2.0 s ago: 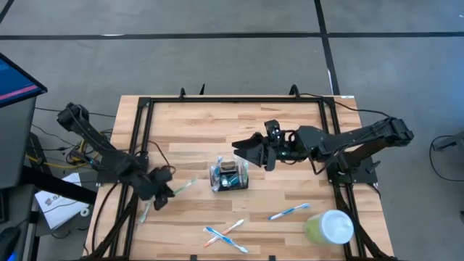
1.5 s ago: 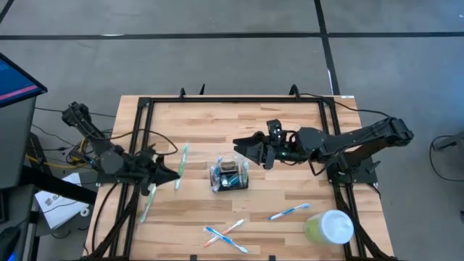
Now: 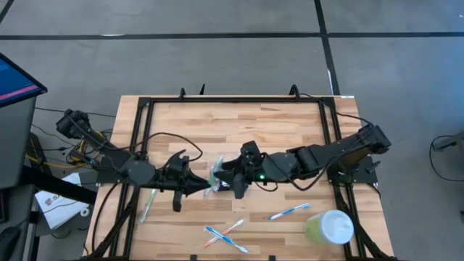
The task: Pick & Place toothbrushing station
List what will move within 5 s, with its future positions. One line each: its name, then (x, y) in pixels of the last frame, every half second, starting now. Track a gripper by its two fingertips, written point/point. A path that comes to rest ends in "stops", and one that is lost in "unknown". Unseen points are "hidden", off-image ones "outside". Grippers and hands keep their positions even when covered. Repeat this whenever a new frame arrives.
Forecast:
green wrapped toothbrush: (214, 176) (216, 175) (215, 180) (230, 180) (243, 178) (245, 176) (243, 174) stops
robot's left gripper: (211, 184)/(211, 184) (214, 180)/(214, 181) (213, 179)/(212, 183) (194, 153)/(193, 162) (196, 153)/(197, 161) (199, 156)/(199, 165) (199, 157)/(199, 166) (199, 157)/(199, 165) (199, 157)/(199, 165) (199, 158)/(199, 166) (197, 162)/(198, 171)
robot's right gripper: (214, 173)/(219, 166) (214, 169)/(218, 163) (218, 167)/(219, 167) (235, 171)/(235, 171) (239, 178)/(239, 178) (247, 168)/(247, 168) (246, 166)/(246, 166) (245, 169)/(245, 169) (244, 171)/(244, 171) (240, 177)/(248, 172) (233, 177)/(246, 166)

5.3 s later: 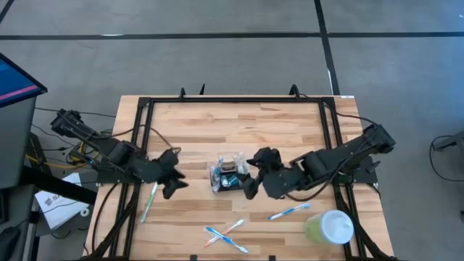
blue wrapped toothbrush: (226, 239) (226, 239) (226, 239) (226, 239) (226, 239) (226, 239) (226, 238) (226, 238) (225, 212) (224, 181) (223, 159)
robot's left gripper: (186, 177)/(189, 185) (181, 207)/(184, 213) (207, 225)/(208, 234) (207, 230)/(206, 238) (213, 225)/(211, 235) (214, 227)/(211, 237) (211, 234)/(211, 235) (210, 236)/(210, 236) (215, 226)/(215, 226) (214, 190)/(214, 190) (216, 175)/(216, 175)
robot's right gripper: (235, 173)/(246, 161) (241, 175)/(248, 158) (260, 190)/(263, 171) (261, 192)/(264, 173) (261, 191)/(264, 173) (261, 191)/(264, 173) (261, 191)/(264, 173) (261, 191)/(264, 173) (261, 189)/(263, 171) (256, 184)/(259, 166) (241, 180)/(241, 159)

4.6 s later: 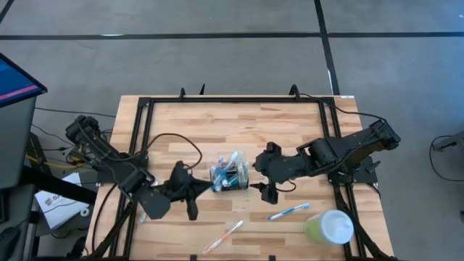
blue wrapped toothbrush: (224, 171) (223, 156) (224, 145) (228, 138) (231, 132) (231, 136) (234, 148) (234, 153) (233, 156) (232, 157) (201, 145)
robot's left gripper: (213, 184)/(213, 184) (216, 173)/(216, 173) (226, 161)/(226, 161) (230, 157)/(230, 157) (230, 156)/(230, 156) (229, 159)/(230, 159) (222, 139)/(223, 148) (236, 146)/(237, 154) (236, 148)/(237, 154) (234, 150)/(235, 150) (205, 138)/(205, 138)
robot's right gripper: (250, 185)/(253, 167) (241, 176)/(240, 155) (233, 166)/(233, 147) (227, 153)/(230, 135) (228, 147)/(230, 137) (230, 147)/(230, 146) (237, 159)/(237, 158) (237, 166)/(237, 165) (237, 165)/(238, 164) (237, 169)/(238, 164) (238, 172)/(239, 152)

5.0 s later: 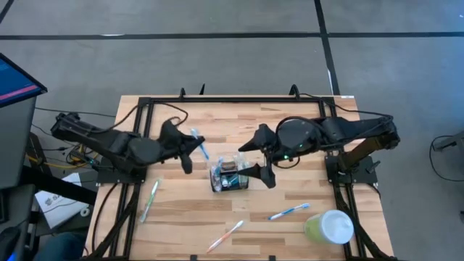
blue wrapped toothbrush: (201, 145) (205, 153) (210, 161) (213, 168) (213, 170) stops
robot's left gripper: (205, 138)/(205, 138) (205, 153)/(205, 153) (208, 161)/(208, 162) (217, 164)/(217, 164) (217, 166)/(217, 166) (213, 167)/(214, 168) (209, 160)/(213, 172) (188, 164)/(192, 173) (161, 187)/(167, 193) (151, 188)/(161, 192) (150, 188)/(159, 192)
robot's right gripper: (238, 172)/(239, 152) (234, 164)/(237, 145) (230, 162)/(233, 143) (229, 161)/(233, 141) (230, 162)/(233, 142) (229, 159)/(233, 140) (229, 159)/(233, 139) (232, 166)/(232, 147) (243, 181)/(242, 160) (249, 193)/(245, 170) (248, 191)/(244, 168)

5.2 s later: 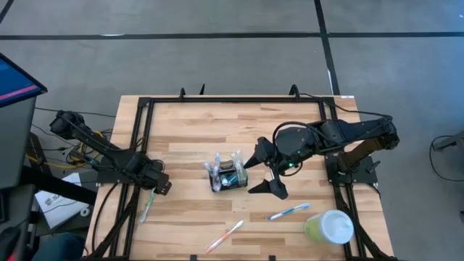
green wrapped toothbrush: (149, 202) (150, 202) (160, 202) (175, 185) (191, 165) (195, 138) (200, 134) (208, 141) (216, 148) stops
robot's left gripper: (151, 189)/(159, 192) (152, 192)/(155, 192) (164, 191)/(164, 192) (181, 180)/(181, 180) (193, 155)/(194, 156) (194, 140)/(194, 140) (210, 151)/(210, 151) (218, 166)/(218, 166) stops
robot's right gripper: (248, 191)/(244, 168) (249, 192)/(244, 168) (249, 192)/(244, 168) (250, 192)/(245, 168) (242, 190)/(241, 175) (238, 144)/(226, 150) (225, 151)/(232, 160) (224, 139)/(231, 146) (208, 145)/(215, 150) stops

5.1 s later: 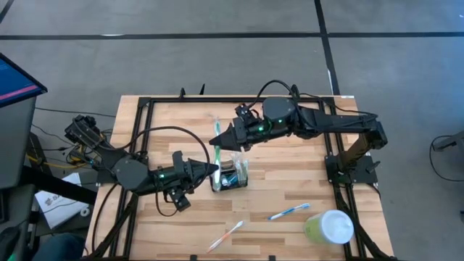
green wrapped toothbrush: (217, 151) (217, 150) (216, 148) (217, 149) (226, 156) (246, 167) (248, 169) (242, 171) (239, 172) stops
robot's left gripper: (219, 167)/(219, 167) (219, 167)/(219, 168) (217, 162)/(218, 167) (199, 141)/(209, 161) (183, 134)/(195, 151) (183, 138)/(189, 151) (183, 128)/(191, 138) (183, 124)/(192, 134) (183, 124)/(192, 134) (184, 127)/(193, 137) (185, 128)/(193, 138)
robot's right gripper: (210, 142)/(214, 147) (212, 143)/(213, 144) (211, 138)/(212, 138) (211, 138)/(211, 138) (222, 148)/(223, 148) (243, 159)/(243, 158) (246, 163)/(247, 163) (244, 161)/(245, 161) (240, 166)/(240, 166) (240, 169)/(240, 169) (240, 173)/(241, 172)

